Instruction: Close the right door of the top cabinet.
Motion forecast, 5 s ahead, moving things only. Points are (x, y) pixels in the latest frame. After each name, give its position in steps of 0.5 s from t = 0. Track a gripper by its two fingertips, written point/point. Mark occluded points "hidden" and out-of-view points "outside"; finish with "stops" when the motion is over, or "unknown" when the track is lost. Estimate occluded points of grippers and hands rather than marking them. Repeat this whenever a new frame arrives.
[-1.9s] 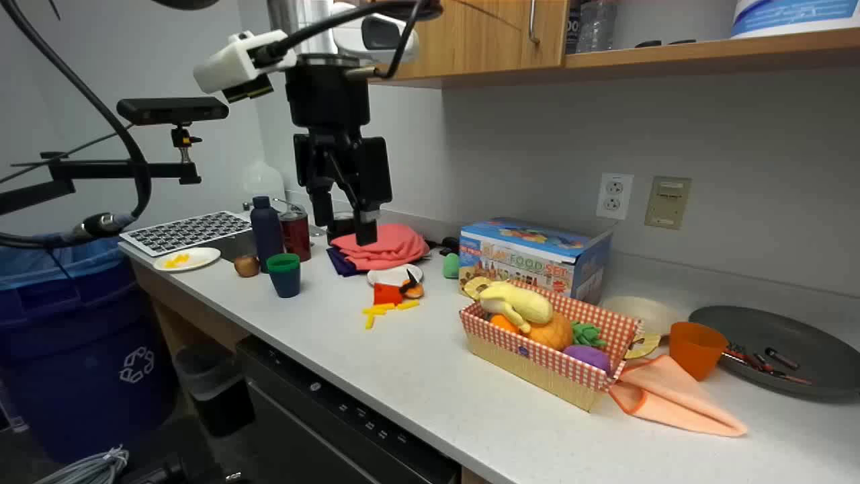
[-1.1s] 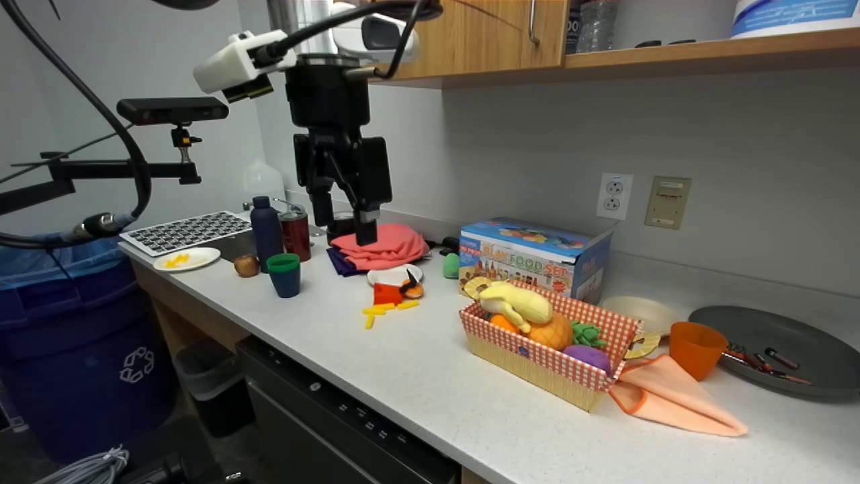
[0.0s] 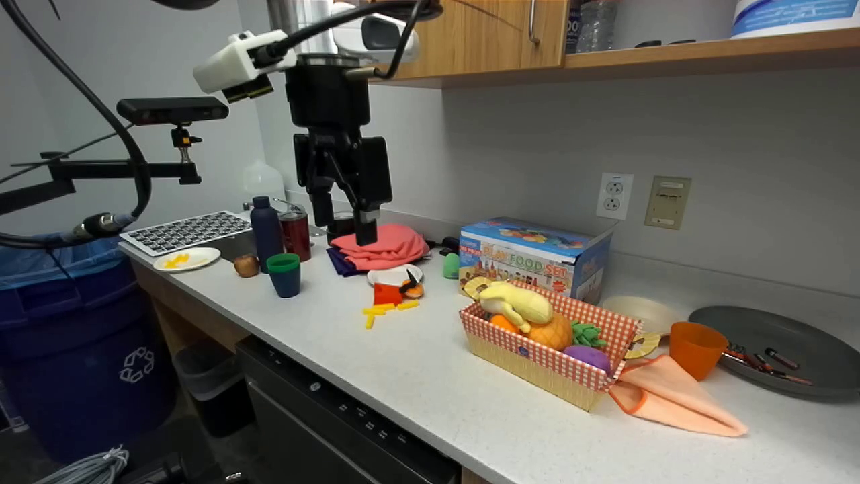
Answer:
gripper: (367, 243)/(328, 227) (367, 243)/(328, 227) (367, 243)/(328, 227) (366, 236)/(326, 222) (351, 138)/(310, 148) (346, 119)/(306, 134) (382, 11)/(344, 63) outside outside outside outside

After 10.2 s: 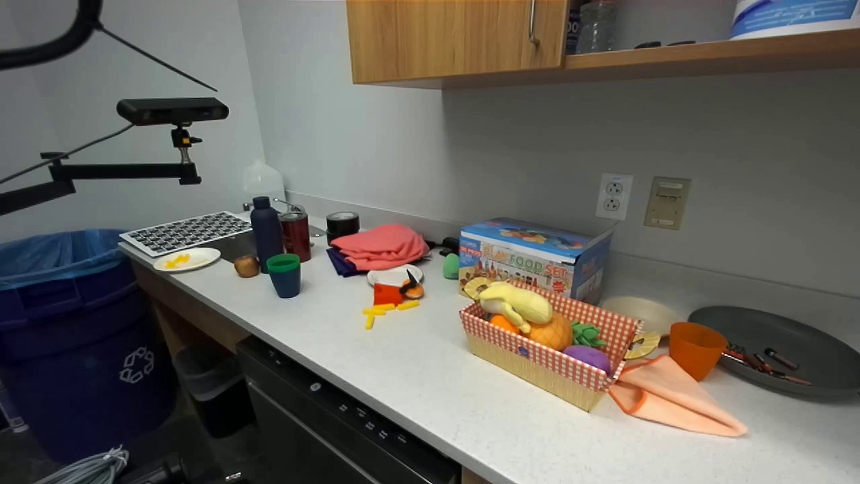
wooden cabinet door with metal handle: hidden (732, 8) (714, 15) (706, 19) (703, 21) (700, 23) (702, 24) stops

